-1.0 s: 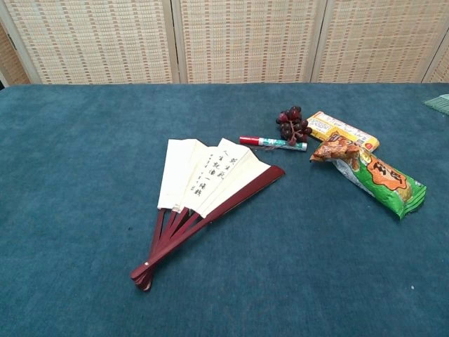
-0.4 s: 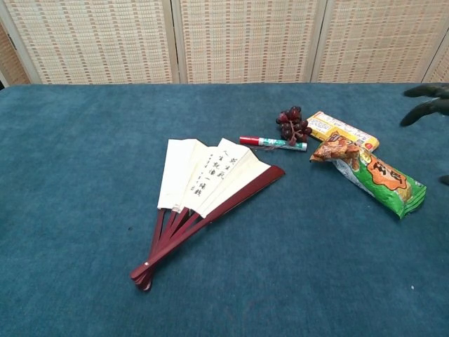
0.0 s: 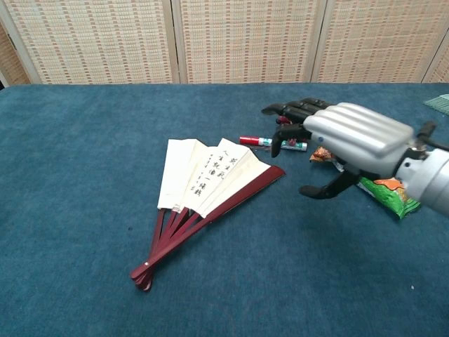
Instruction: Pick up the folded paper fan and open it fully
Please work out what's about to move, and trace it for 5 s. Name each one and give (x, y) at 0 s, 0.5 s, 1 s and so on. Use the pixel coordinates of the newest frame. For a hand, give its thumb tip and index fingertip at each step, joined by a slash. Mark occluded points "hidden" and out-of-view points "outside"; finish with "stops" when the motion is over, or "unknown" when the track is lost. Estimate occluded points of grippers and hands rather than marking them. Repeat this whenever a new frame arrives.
paper folding fan with dark red ribs: (205, 192) (205, 192) (205, 192) (202, 191) (193, 178) (198, 112) (169, 57) (141, 41) (126, 44) (120, 46) (115, 52)
right robot hand: (301, 190)/(274, 155) (265, 206)/(240, 178) (246, 211)/(227, 190) (234, 201)/(223, 188) (223, 165)/(217, 157) (204, 71)/(194, 58) (184, 21)/(175, 16) (159, 7)/(151, 0) (144, 14)/(138, 0) (139, 19)/(133, 0) (133, 26)/(129, 0)
left robot hand: outside outside outside outside outside outside (58, 151)/(76, 131) (76, 128)/(89, 109) (98, 111)/(103, 94) (111, 108)/(107, 92) (113, 102)/(101, 90)

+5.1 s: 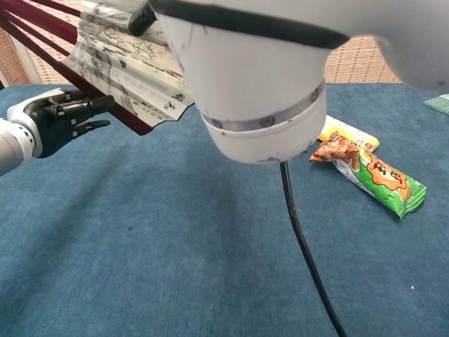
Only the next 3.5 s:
paper folding fan with dark red ribs: (114, 53) (118, 53) (134, 50) (151, 48) (168, 51) (177, 69) (167, 112) (148, 201)
right robot hand: (133, 27)/(128, 0) (138, 23)/(135, 0) (166, 9)/(163, 0) (205, 1)/(205, 0) (235, 1)/(242, 0) (250, 11)/(260, 0) (266, 50)/(263, 17) (300, 118)/(258, 60)
left robot hand: (113, 100)/(99, 90) (107, 97)/(92, 88) (86, 89)/(73, 77) (61, 79)/(51, 63) (41, 71)/(31, 55) (28, 79)/(19, 61) (20, 89)/(15, 70) outside

